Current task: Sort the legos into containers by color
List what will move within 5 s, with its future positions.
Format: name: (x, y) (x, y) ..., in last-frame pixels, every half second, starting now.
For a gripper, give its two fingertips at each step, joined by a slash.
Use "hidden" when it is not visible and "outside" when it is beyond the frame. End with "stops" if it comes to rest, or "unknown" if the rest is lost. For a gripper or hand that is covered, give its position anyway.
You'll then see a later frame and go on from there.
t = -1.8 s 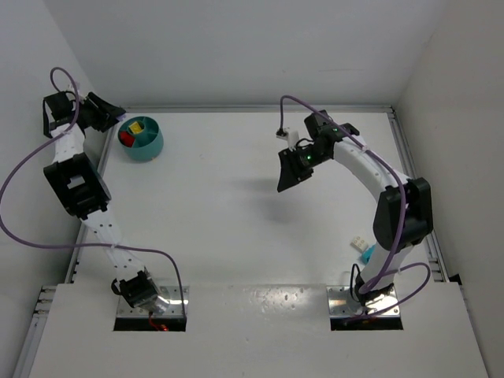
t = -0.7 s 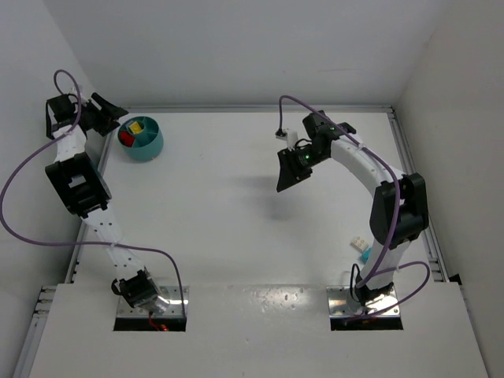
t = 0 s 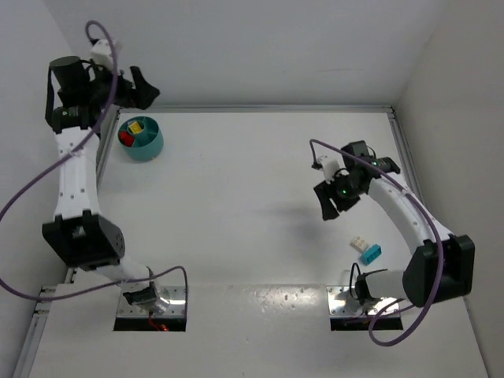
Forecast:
white lego: (359, 243) hidden hidden hidden (309, 185) (262, 201) (237, 211) (236, 213) (237, 212) (238, 211) (224, 193)
robot's left gripper: (132, 84)/(157, 91) (185, 148)/(205, 163) (182, 159)/(203, 175) (177, 158)/(200, 171) (171, 162)/(193, 171) (207, 184)/(214, 192) (229, 190)/(233, 199) (234, 194)/(236, 203) (235, 201)/(235, 210) (237, 206)/(237, 210) (221, 185)/(223, 189)
robot's right gripper: (324, 217)/(336, 208) (364, 244)/(373, 229) (362, 250)/(369, 237) (358, 249)/(365, 239) (341, 223)/(346, 219) (256, 217)/(256, 214) (238, 216)/(237, 213) (237, 217)/(236, 215) (239, 217)/(238, 214) (239, 216)/(238, 214) (264, 210)/(266, 203)

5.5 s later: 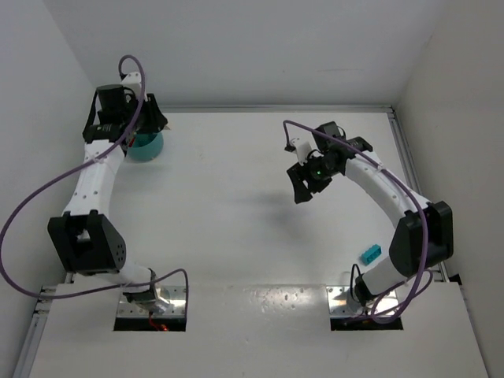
white lego: (165, 126) (155, 111) (154, 115) (152, 122) (151, 127) (153, 129) hidden hidden hidden hidden hidden
cyan lego brick: (371, 254) (371, 254) (371, 254) (371, 254) (371, 254) (371, 254) (371, 254) (371, 253) (372, 252) (368, 233) (326, 196)
robot's left gripper: (157, 120)/(166, 119) (147, 106)/(156, 106) (146, 108)/(154, 108) (147, 115)/(155, 116) (136, 116)/(153, 118) (136, 104)/(159, 107) (171, 118)/(193, 128) (179, 131)/(201, 143) (173, 137)/(196, 149) (170, 148)/(193, 163) (172, 158)/(195, 172)
robot's right gripper: (296, 200)/(308, 190) (298, 196)/(311, 186) (298, 196)/(310, 186) (299, 196)/(311, 187) (302, 197)/(318, 185) (345, 215)/(362, 201) (366, 249)/(383, 236) (361, 251)/(380, 238) (360, 260)/(379, 247) (360, 244)/(374, 236) (313, 192)/(320, 189)

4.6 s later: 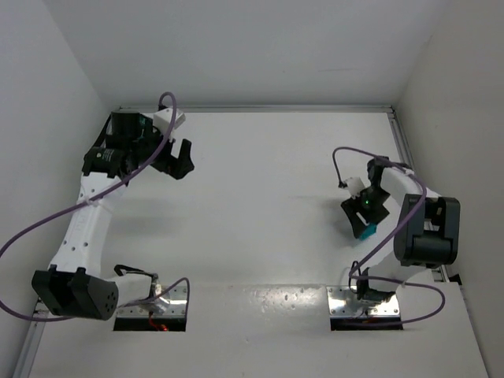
cyan lego brick: (367, 231) (320, 191) (317, 192) (316, 189) (314, 183) (310, 183) (305, 186) (305, 186) (305, 184) (304, 183) (271, 170)
robot's left gripper: (170, 151)/(193, 166) (173, 157)/(196, 171) (192, 171)/(210, 190) (213, 175)/(229, 197) (246, 174)/(264, 193) (288, 170)/(303, 194) (298, 170)/(312, 190) (301, 171)/(313, 188) (295, 177)/(306, 193) (298, 179)/(304, 187) (284, 171)/(288, 176)
robot's right gripper: (356, 236)/(370, 228) (311, 192)/(317, 190) (308, 190)/(311, 194) (308, 187)/(311, 192) (306, 177)/(306, 184) (302, 176)/(301, 186) (296, 180)/(295, 189) (296, 179)/(295, 187) (296, 177)/(295, 186) (296, 177)/(295, 186) (300, 162)/(298, 171)

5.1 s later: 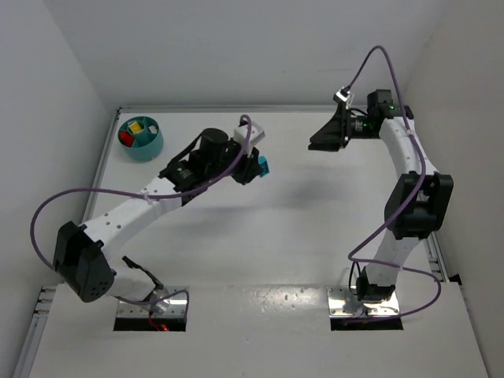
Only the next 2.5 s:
cyan lego brick: (261, 166) (189, 135) (145, 121) (144, 133) (143, 137) (140, 141)
robot's left gripper: (257, 163)/(262, 168) (165, 115)/(172, 117) (138, 120)/(144, 123) (140, 130)/(145, 133) (134, 127)/(146, 134) (129, 119)/(152, 127)
robot's right gripper: (309, 141)/(307, 148) (308, 165)/(316, 168) (309, 169)/(316, 171) (309, 169)/(316, 171) (308, 170)/(315, 172) (322, 183)/(338, 181)

